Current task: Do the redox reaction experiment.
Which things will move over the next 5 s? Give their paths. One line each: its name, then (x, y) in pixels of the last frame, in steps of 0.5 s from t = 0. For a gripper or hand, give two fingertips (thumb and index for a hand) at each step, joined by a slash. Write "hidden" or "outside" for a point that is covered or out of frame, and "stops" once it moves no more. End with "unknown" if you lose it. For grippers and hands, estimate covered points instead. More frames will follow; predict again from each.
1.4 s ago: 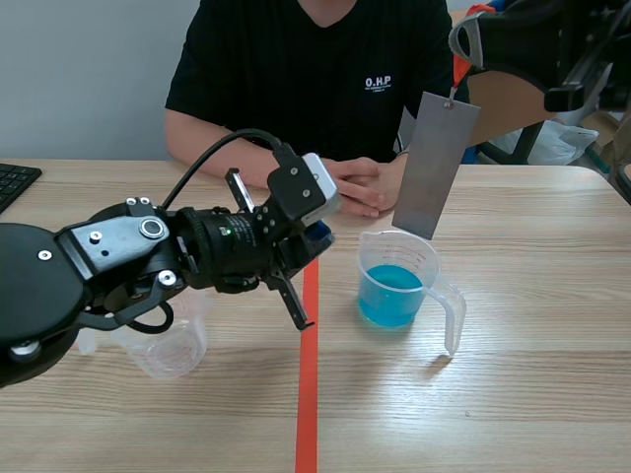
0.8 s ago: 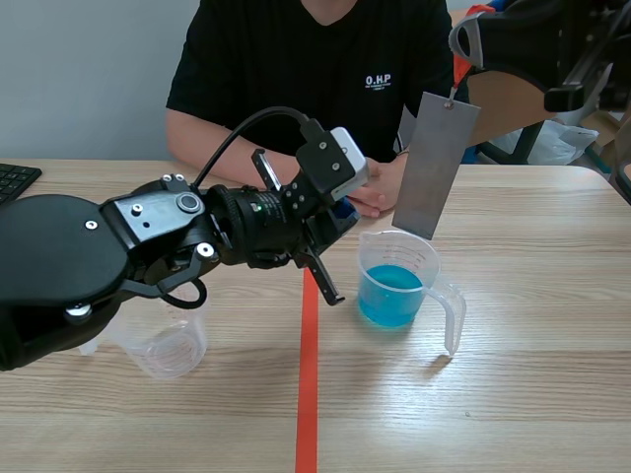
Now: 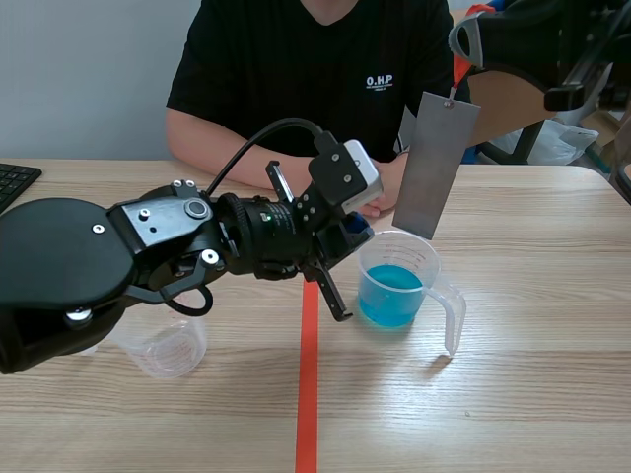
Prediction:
metal plate with red tag: (435, 161) (435, 161) (435, 161) (435, 161) (435, 161) (436, 158) (404, 148) (353, 122) (226, 117) (129, 150) (103, 193)
robot's left gripper: (364, 226)/(364, 226) (364, 226)/(364, 226) (295, 225)/(295, 225) (111, 265)/(111, 265) outside outside outside outside outside outside outside
robot's right gripper: (462, 39)/(463, 37) (462, 39)/(463, 37) (462, 38)/(463, 36) (462, 38)/(464, 37) (462, 38)/(464, 37) (461, 36)/(463, 34) (424, 19)/(426, 17) outside outside outside (28, 51)/(31, 49)

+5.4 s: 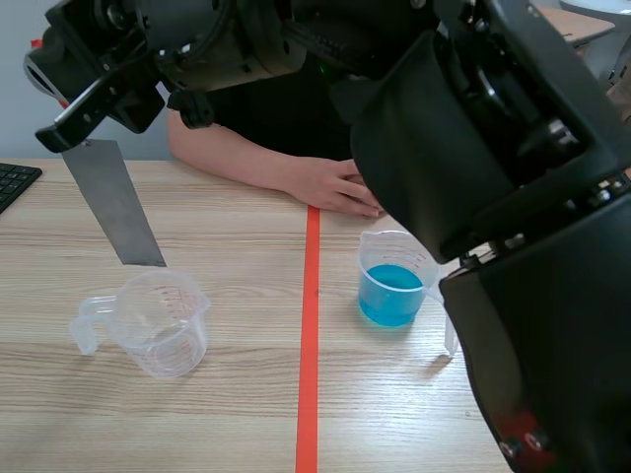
metal plate with red tag: (113, 200) (109, 227) (117, 249) (142, 264) (161, 284) (161, 298) (150, 331) (148, 338) stops
robot's left gripper: outside outside outside outside outside outside outside outside outside outside/(35, 429) (23, 291)/(93, 357)
robot's right gripper: (43, 70)/(46, 68) (60, 99)/(62, 97) (66, 143)/(68, 141) (113, 185)/(114, 183) (117, 202)/(127, 190) (92, 251)/(131, 197) (25, 376)/(90, 273) outside/(52, 96) (217, 207)/(294, 141) (288, 292)/(374, 198) (343, 324)/(433, 227)

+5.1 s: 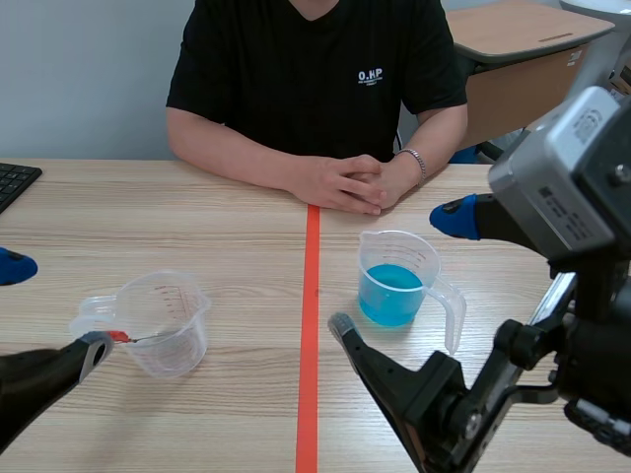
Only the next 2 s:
hand on the left: (381, 168)/(385, 196) (381, 168)/(385, 196) (362, 172)/(365, 199) (331, 179)/(331, 205) (301, 186)/(297, 210)
hand on the right: (356, 159)/(345, 178) (356, 159)/(345, 178) (350, 162)/(345, 179) (341, 168)/(345, 179) (332, 173)/(345, 179)
robot's left gripper: (24, 265)/(96, 325) (32, 193)/(112, 232) (34, 182)/(120, 214) (39, 185)/(123, 217) (39, 185)/(123, 217)

